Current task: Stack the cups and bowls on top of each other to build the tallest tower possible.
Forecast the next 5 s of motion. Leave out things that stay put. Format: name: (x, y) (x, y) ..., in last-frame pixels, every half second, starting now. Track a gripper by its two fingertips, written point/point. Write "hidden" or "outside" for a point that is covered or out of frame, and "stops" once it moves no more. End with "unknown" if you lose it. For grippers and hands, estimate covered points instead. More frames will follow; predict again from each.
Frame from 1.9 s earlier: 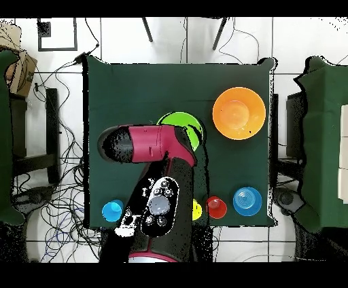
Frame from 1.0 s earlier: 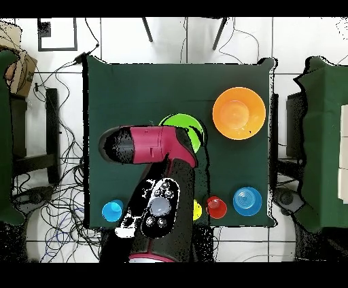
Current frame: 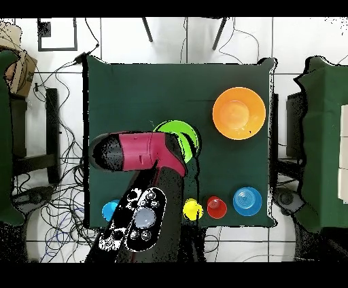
green bowl: (176, 143) (176, 144) (177, 145) (181, 146) (181, 146) (181, 146) (182, 144) (183, 141) (185, 137) stops
gripper: (158, 138)/(158, 138) (157, 139)/(157, 139) (159, 139)/(159, 139) (165, 139)/(165, 139) (165, 139)/(165, 139) (165, 139)/(165, 139) (165, 138)/(165, 138) (165, 134)/(165, 134) (167, 132)/(167, 132) stops

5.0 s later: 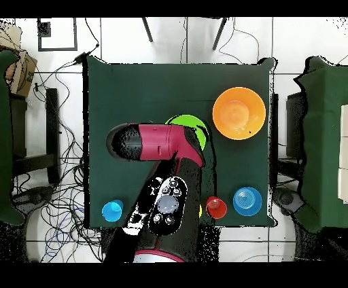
green bowl: (186, 137) (185, 139) (185, 139) (183, 138) (179, 137) (179, 137) (179, 136) (180, 137) (180, 137) (181, 136) (185, 136)
gripper: (168, 132)/(168, 132) (168, 132)/(168, 132) (168, 132)/(168, 132) (167, 132)/(167, 132) (162, 132)/(162, 132) (161, 132)/(161, 132) (162, 132)/(162, 132) (162, 132)/(162, 132) (162, 132)/(162, 132) (162, 132)/(163, 132) (157, 132)/(168, 134)

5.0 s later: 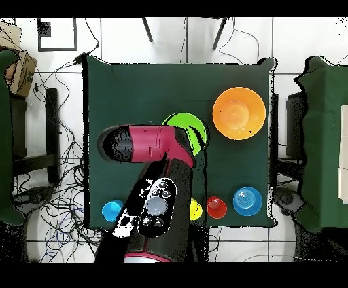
green bowl: (185, 136) (185, 136) (187, 133) (205, 122) (199, 117) (196, 116) stops
gripper: (157, 132)/(168, 134) (157, 132)/(168, 134) (158, 130)/(170, 133) (163, 127)/(175, 130) (165, 127)/(177, 130) (165, 127)/(177, 130) (165, 126)/(177, 130) (174, 117)/(186, 121) (179, 98)/(191, 102) (173, 88)/(185, 92) (169, 80)/(181, 84)

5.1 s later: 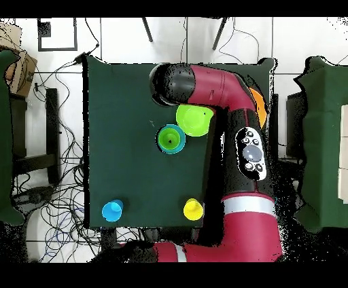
gripper: (169, 79)/(181, 83) (167, 72)/(178, 76) (168, 73)/(179, 76) (174, 73)/(186, 77) (187, 66)/(199, 69) (191, 57)/(204, 60) (184, 61)/(196, 63) (177, 67)/(188, 69) (177, 68)/(188, 70) (183, 65)/(195, 67) (198, 68)/(210, 70)

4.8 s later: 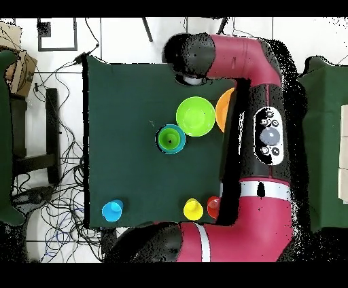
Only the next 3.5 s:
gripper: (192, 64)/(204, 66) (207, 77)/(219, 80) (210, 89)/(222, 94) (206, 94)/(217, 100) (208, 102)/(217, 108) (214, 112)/(223, 119) (212, 118)/(221, 125) (209, 119)/(217, 126)

